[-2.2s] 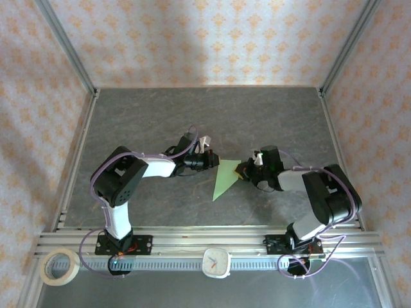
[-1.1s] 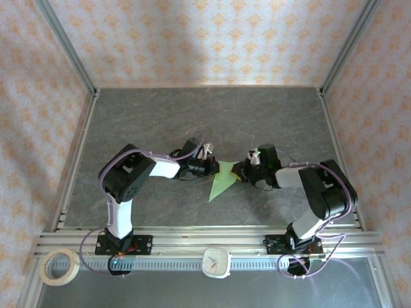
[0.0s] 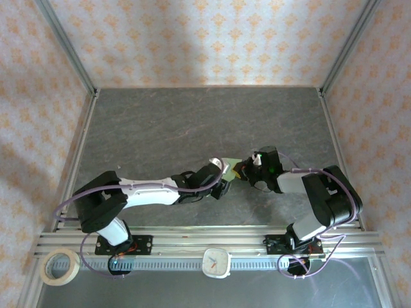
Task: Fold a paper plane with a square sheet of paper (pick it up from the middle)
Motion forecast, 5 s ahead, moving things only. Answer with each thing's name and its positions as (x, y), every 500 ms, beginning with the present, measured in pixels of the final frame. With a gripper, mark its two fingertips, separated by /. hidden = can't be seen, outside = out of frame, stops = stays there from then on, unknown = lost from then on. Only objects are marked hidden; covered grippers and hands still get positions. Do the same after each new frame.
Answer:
robot's left gripper: (220, 178)/(227, 183) (218, 187)/(224, 192) (217, 186)/(220, 189) (218, 187)/(218, 187) (217, 187)/(218, 187) (218, 186)/(218, 186) (222, 180)/(222, 180) (222, 182)/(222, 182) (219, 182)/(220, 182) (217, 181)/(219, 184) (216, 180)/(218, 182)
robot's right gripper: (232, 170)/(232, 170) (232, 169)/(232, 169) (232, 169)/(232, 169) (232, 169)/(232, 169) (232, 169)/(232, 170) (236, 159)/(241, 164) (244, 158)/(251, 166) (240, 158)/(245, 167) (230, 163)/(236, 172) (232, 168)/(232, 168) (232, 169)/(232, 169)

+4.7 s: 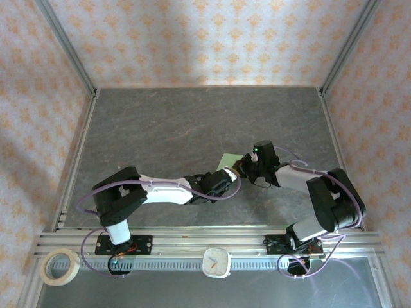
robot's left gripper: (216, 181)/(219, 184) (215, 180)/(217, 182) (217, 182)/(217, 182) (219, 183)/(219, 183) stops
robot's right gripper: (232, 168)/(232, 168) (232, 169)/(232, 169) (233, 164)/(237, 169) (251, 159)/(256, 164) (250, 161)/(255, 166) (250, 163)/(253, 167) (238, 171)/(239, 171) (229, 174)/(229, 174) (226, 169)/(226, 169) stops

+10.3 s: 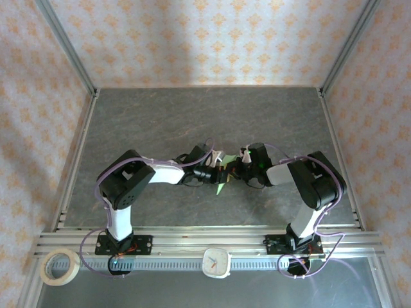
robot's left gripper: (228, 179)/(229, 179) (227, 183)/(227, 183) (223, 190)/(223, 190) (218, 196)/(218, 196) (219, 189)/(219, 189) (226, 177)/(226, 177) (220, 182)/(220, 183) stops
robot's right gripper: (225, 170)/(225, 170) (225, 170)/(225, 170) (225, 170)/(225, 170) (225, 170)/(225, 170) (225, 170)/(225, 170) (224, 170)/(224, 170) (227, 164)/(227, 164) (223, 173)/(224, 173) (229, 165)/(229, 165) (234, 155)/(235, 156) (230, 164)/(230, 164)

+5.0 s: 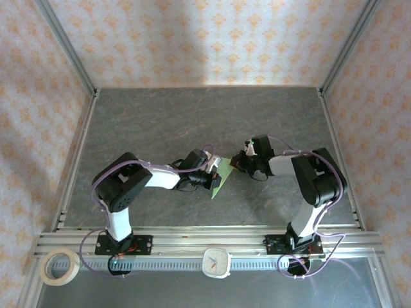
green folded paper: (223, 173) (223, 173) (223, 173) (222, 173) (222, 173) (222, 173) (224, 173) (224, 173) (221, 168) (212, 157) (207, 160)
robot's left gripper: (220, 183)/(220, 183) (221, 183)/(221, 183) (221, 183)/(221, 183) (218, 183)/(218, 183) (225, 179)/(226, 179) (217, 188)/(217, 188) (208, 169)/(210, 169) (216, 169)/(220, 168) (221, 170)/(222, 170) (211, 155)/(211, 155) (207, 158)/(207, 158)
robot's right gripper: (230, 164)/(230, 164) (238, 157)/(238, 157) (232, 154)/(232, 154) (227, 165)/(227, 165) (227, 165)/(227, 165) (227, 165)/(227, 165) (231, 154)/(234, 156) (234, 173)/(238, 175) (235, 174)/(237, 176) (229, 166)/(233, 171) (210, 162)/(215, 167)

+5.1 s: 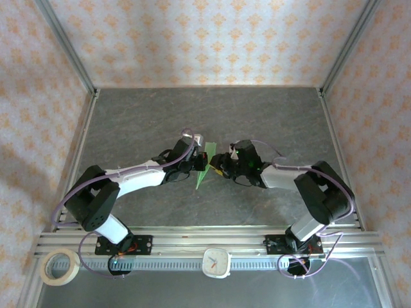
robot's left gripper: (206, 158)/(206, 158) (203, 163)/(206, 163) (201, 173)/(208, 173) (203, 174)/(211, 175) (205, 175)/(208, 176) (204, 175)/(205, 175) (198, 171)/(199, 171) (199, 173)/(201, 173) (197, 174)/(202, 174) (198, 175)/(206, 175) (198, 177)/(206, 176)
robot's right gripper: (209, 164)/(214, 168) (212, 169)/(213, 169) (212, 170)/(213, 171) (212, 170)/(212, 170) (212, 171)/(212, 171) (211, 170)/(214, 173) (226, 165)/(231, 170) (226, 166)/(231, 170) (226, 166)/(231, 171) (227, 167)/(232, 171) (231, 167)/(236, 172)

